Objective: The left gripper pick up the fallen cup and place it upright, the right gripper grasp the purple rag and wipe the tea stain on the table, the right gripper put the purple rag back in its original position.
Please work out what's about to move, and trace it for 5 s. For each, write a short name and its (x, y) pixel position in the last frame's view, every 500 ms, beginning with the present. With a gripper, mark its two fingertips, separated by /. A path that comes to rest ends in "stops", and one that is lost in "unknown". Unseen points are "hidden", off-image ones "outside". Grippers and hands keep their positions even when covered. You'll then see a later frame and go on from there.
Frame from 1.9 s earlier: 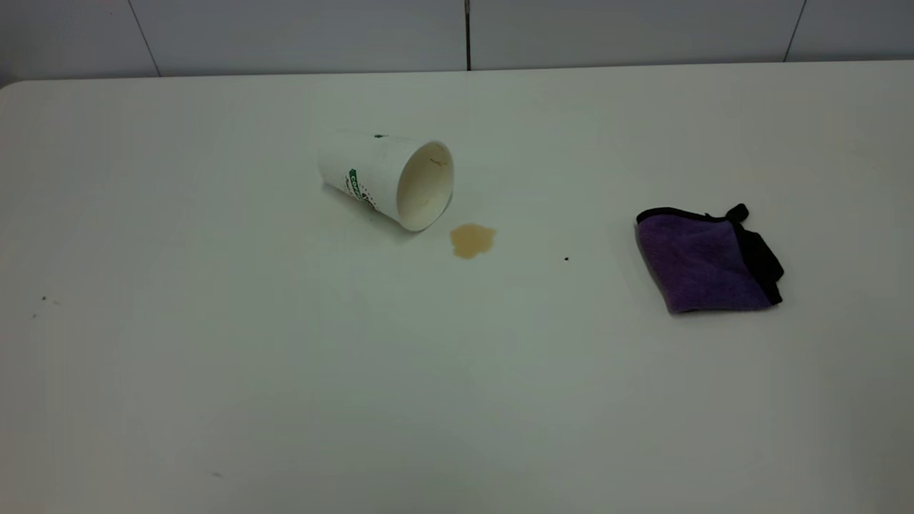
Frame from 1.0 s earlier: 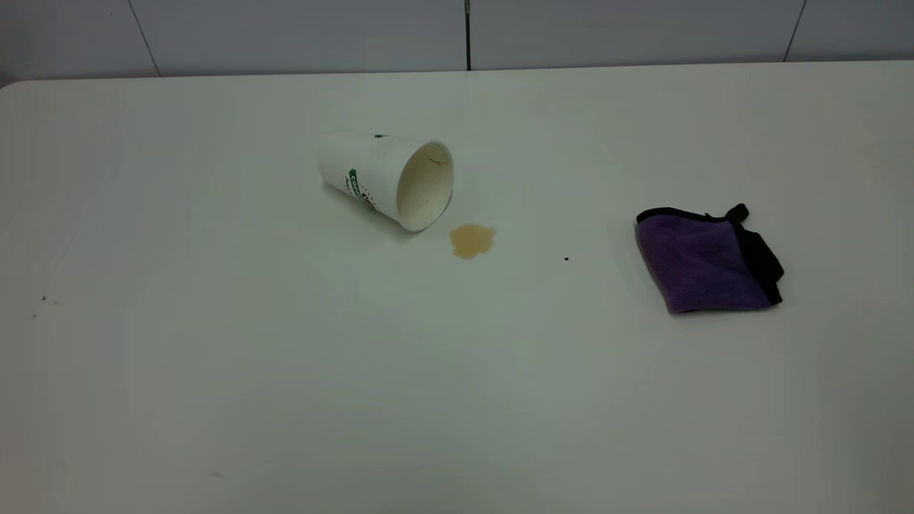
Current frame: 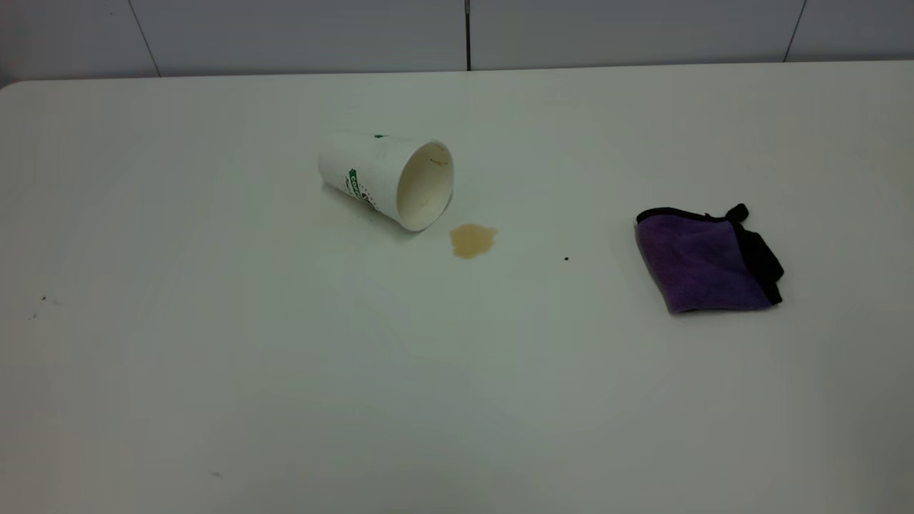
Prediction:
white paper cup: (388, 181) (388, 181) (388, 181) (388, 181) (388, 181) (388, 181) (388, 181) (379, 177) (363, 166) (311, 135) (248, 134)
robot's left gripper: outside outside outside (217, 118)/(266, 146) (385, 120)/(423, 158) (398, 116)/(433, 154) (396, 131)/(427, 169) (366, 133)/(396, 169) (352, 130)/(352, 130) (270, 90)/(270, 90) (203, 113)/(203, 113)

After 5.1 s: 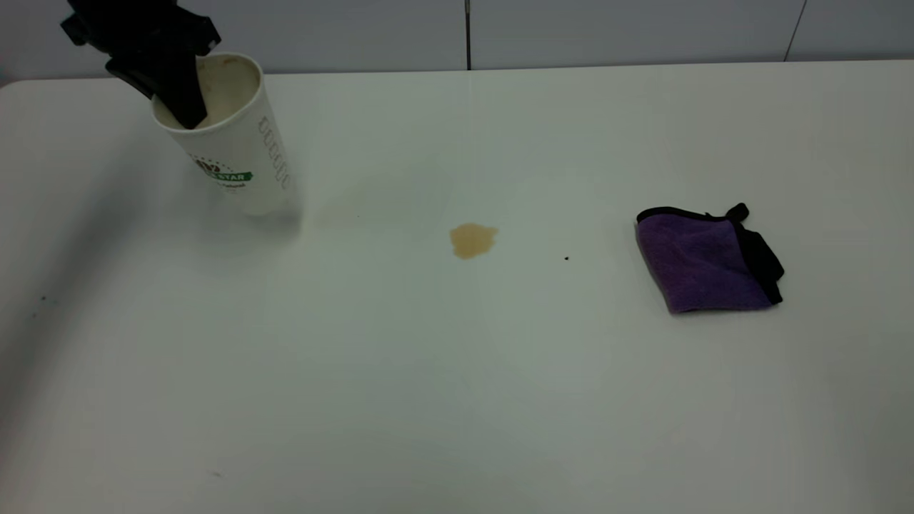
white paper cup: (233, 134) (260, 179) (271, 179) stops
robot's left gripper: (203, 122)/(203, 122) (237, 172)/(237, 172) (225, 155)/(253, 159) (187, 19)/(230, 21) outside outside outside outside outside outside outside

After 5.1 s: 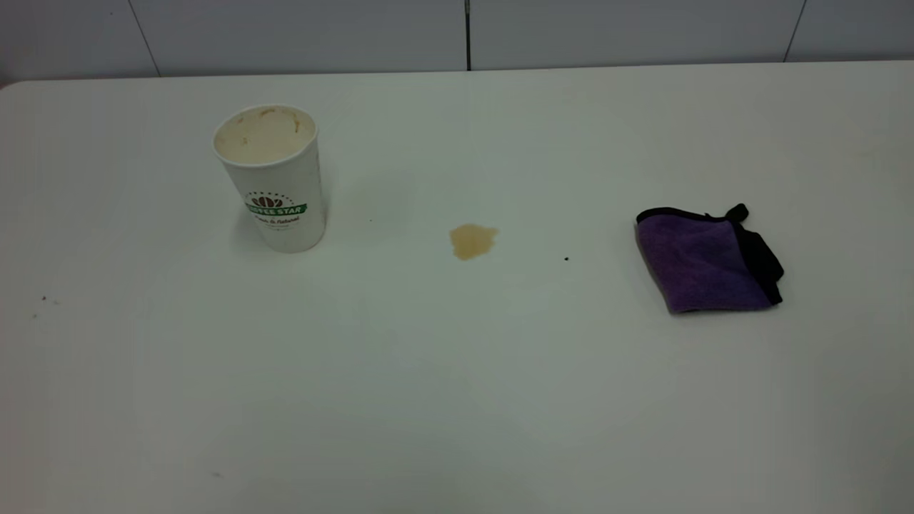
purple rag with black trim: (708, 261) (708, 261) (708, 261) (708, 261) (708, 261) (705, 263) (682, 259) (567, 233) (478, 242) (443, 303) (571, 242)
robot's right gripper: outside outside (895, 133)/outside (746, 144)/(807, 134) (686, 182)/(740, 170) (669, 234)/(719, 221) (663, 235)/(668, 234) (549, 200)/(553, 199) (439, 212)/(443, 210) (407, 281)/(411, 279) (551, 220)/(555, 218)

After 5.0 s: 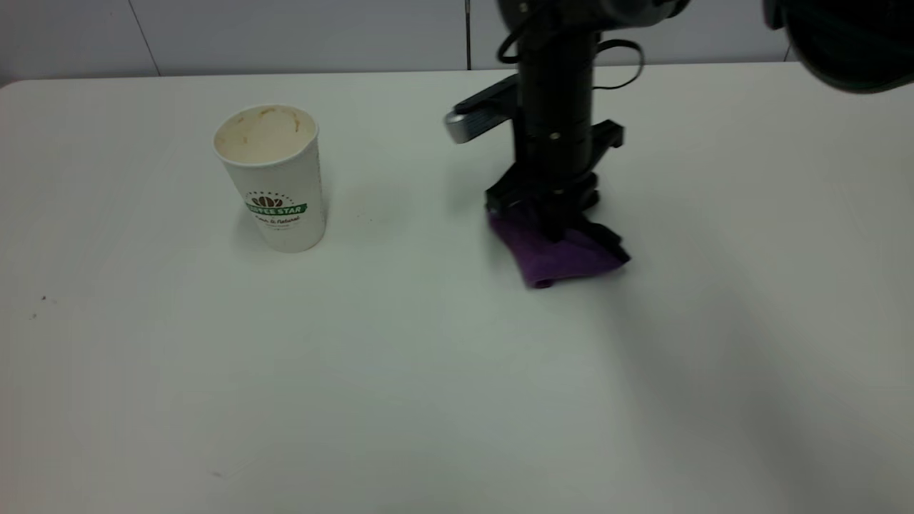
purple rag with black trim: (556, 246) (686, 220) (712, 218) stops
robot's right gripper: (535, 223)/(538, 221) (694, 199)/(698, 198) (671, 198)/(694, 194) (655, 4)/(702, 1) outside outside outside outside outside outside outside

